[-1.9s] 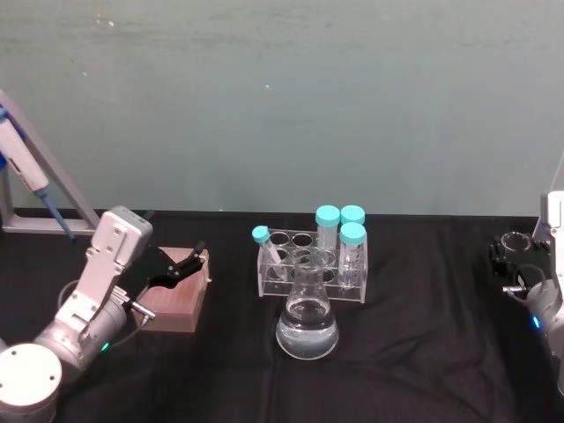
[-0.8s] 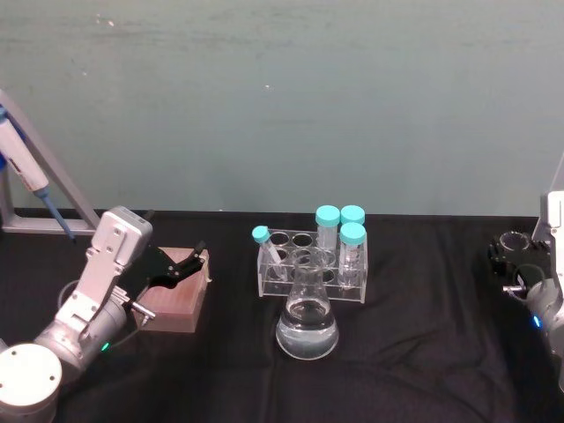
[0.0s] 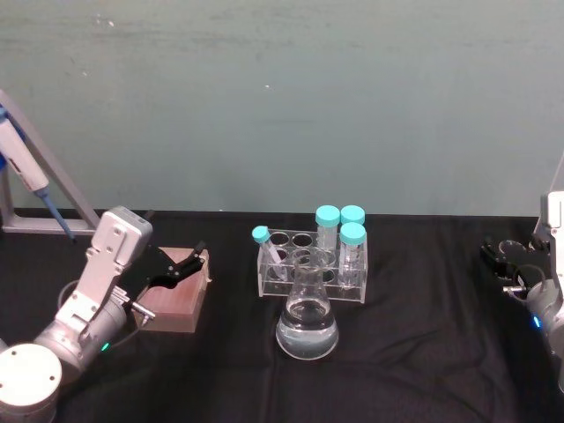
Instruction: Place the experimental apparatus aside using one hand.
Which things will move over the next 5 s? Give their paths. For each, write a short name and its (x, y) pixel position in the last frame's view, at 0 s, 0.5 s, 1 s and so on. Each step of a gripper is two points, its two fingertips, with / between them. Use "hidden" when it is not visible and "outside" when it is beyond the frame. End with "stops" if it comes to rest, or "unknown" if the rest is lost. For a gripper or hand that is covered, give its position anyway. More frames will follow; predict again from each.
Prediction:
robot's right gripper: (491, 245)/(532, 241) (486, 246)/(538, 241) (475, 233)/(526, 224) (453, 224)/(504, 209) (429, 237)/(477, 217) (394, 254)/(436, 226) (363, 278)/(398, 241) (346, 289)/(376, 247) (333, 298)/(358, 256) (317, 300)/(341, 258) (307, 293)/(332, 253)

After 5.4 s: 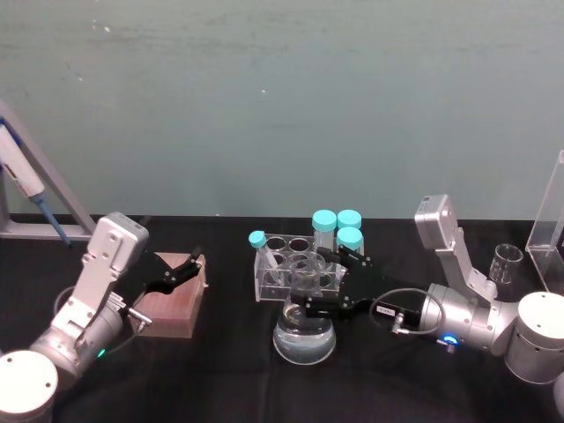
conical flask with clear liquid: (307, 309) (307, 309) (307, 309) (307, 309) (307, 310) (309, 311) (316, 309) (331, 305) (347, 301) (389, 292) (437, 277)
robot's right gripper: (298, 292)/(323, 251) (290, 289)/(315, 249) (286, 290)/(311, 250) (286, 290)/(310, 250) (287, 287)/(308, 253) (292, 279)/(303, 261) (295, 277)/(307, 259) (307, 271)/(319, 252) (331, 270)/(343, 251) (372, 262)/(385, 245) (423, 242)/(440, 229)

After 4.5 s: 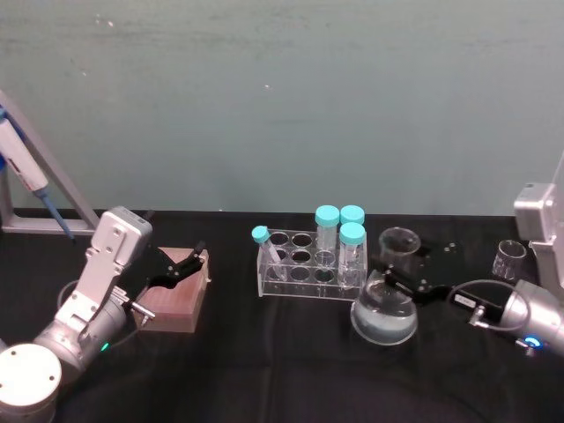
conical flask with clear liquid: (389, 292) (437, 277) (476, 275) (506, 278) (523, 278) (535, 276) (532, 275) (529, 275) stops
robot's right gripper: (372, 262)/(385, 245) (423, 242)/(440, 229) (466, 238)/(486, 227) (502, 240)/(525, 233) (514, 242)/(538, 235) (527, 239)/(551, 233) (526, 237)/(550, 231) (522, 238)/(546, 233) stops

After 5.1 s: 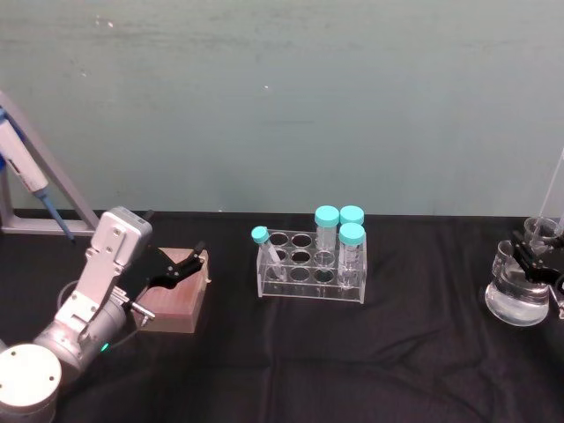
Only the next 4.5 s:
robot's right gripper: (519, 240)/(542, 234) (514, 241)/(546, 234) (505, 244)/(557, 232) (505, 241)/(558, 228) (508, 222)/(562, 206) (504, 209)/(561, 190) (488, 230)/(544, 206) (470, 255)/(522, 229) (470, 288)/(518, 263) (472, 296)/(521, 271)

